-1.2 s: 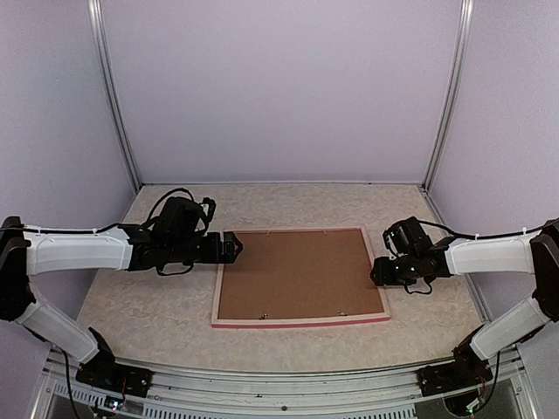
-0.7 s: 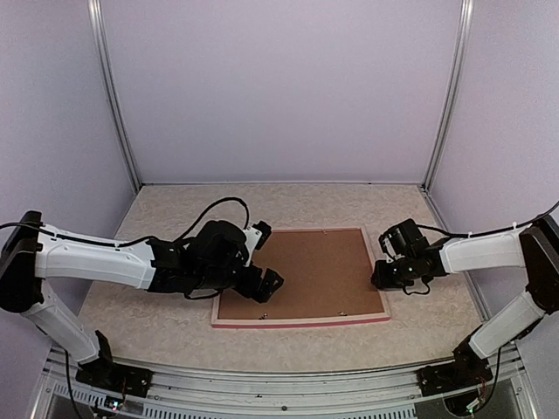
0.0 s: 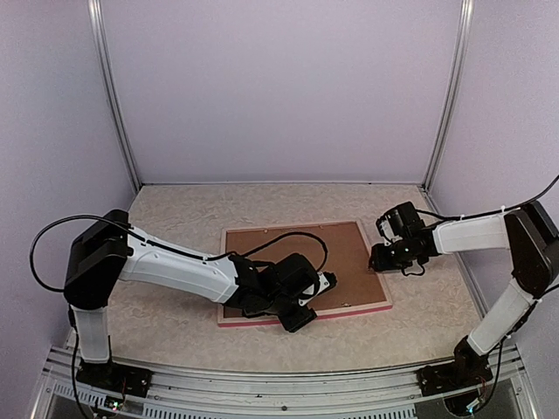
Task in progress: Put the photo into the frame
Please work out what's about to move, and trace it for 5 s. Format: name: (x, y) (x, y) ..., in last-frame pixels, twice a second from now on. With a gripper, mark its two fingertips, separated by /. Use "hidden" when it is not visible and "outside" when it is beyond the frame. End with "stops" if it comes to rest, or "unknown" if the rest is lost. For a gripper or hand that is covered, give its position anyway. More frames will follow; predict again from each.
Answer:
pink picture frame with photo: (298, 270) (293, 270) (289, 270) (288, 267) (286, 268) (286, 264) (286, 260) (286, 256) (277, 250) (286, 233) (311, 175)
robot's left gripper: (299, 300)/(311, 320) (307, 313)/(309, 318) (307, 315)/(309, 319) (311, 298)/(313, 302) (308, 303)/(310, 307) (303, 294)/(314, 313) (307, 280)/(325, 311) (307, 279)/(314, 293) (298, 269)/(301, 276) (309, 226)/(313, 234) (317, 144)/(326, 149)
robot's right gripper: (370, 263)/(384, 262) (375, 266)/(394, 266) (372, 271)/(393, 272) (370, 270)/(389, 276) (372, 275)/(379, 282) (372, 270)/(377, 275) (374, 258)/(379, 263) (376, 252)/(380, 257) (375, 231)/(390, 243) (396, 199)/(414, 210) (402, 201)/(420, 212)

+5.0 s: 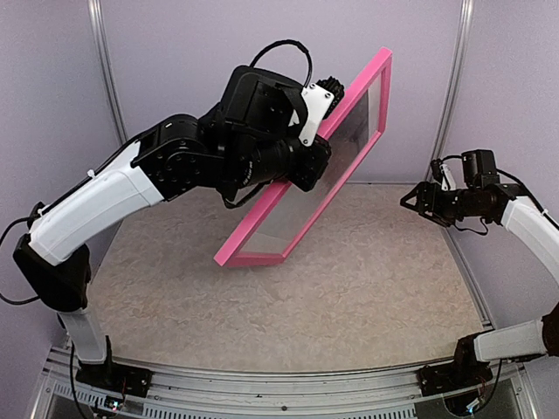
pink picture frame with photo: (314, 174) (275, 202) (274, 233) (280, 252) (286, 264) (284, 276) stops
robot's left gripper: (317, 144)/(326, 149) (254, 160)/(260, 158) (236, 197)/(239, 193) (242, 219)/(245, 214) (246, 235)/(255, 217) (224, 265)/(242, 249) (210, 261)/(230, 247) (193, 250)/(219, 240) (158, 215)/(190, 208) (142, 210)/(173, 202) (137, 208)/(169, 201)
robot's right gripper: (402, 201)/(420, 212) (399, 211)/(417, 220) (396, 221)/(412, 230) (385, 235)/(401, 244) (356, 259)/(374, 265) (351, 263)/(370, 268) (353, 263)/(372, 267) (352, 263)/(373, 263) (376, 241)/(404, 237) (385, 236)/(416, 231) (390, 231)/(420, 227)

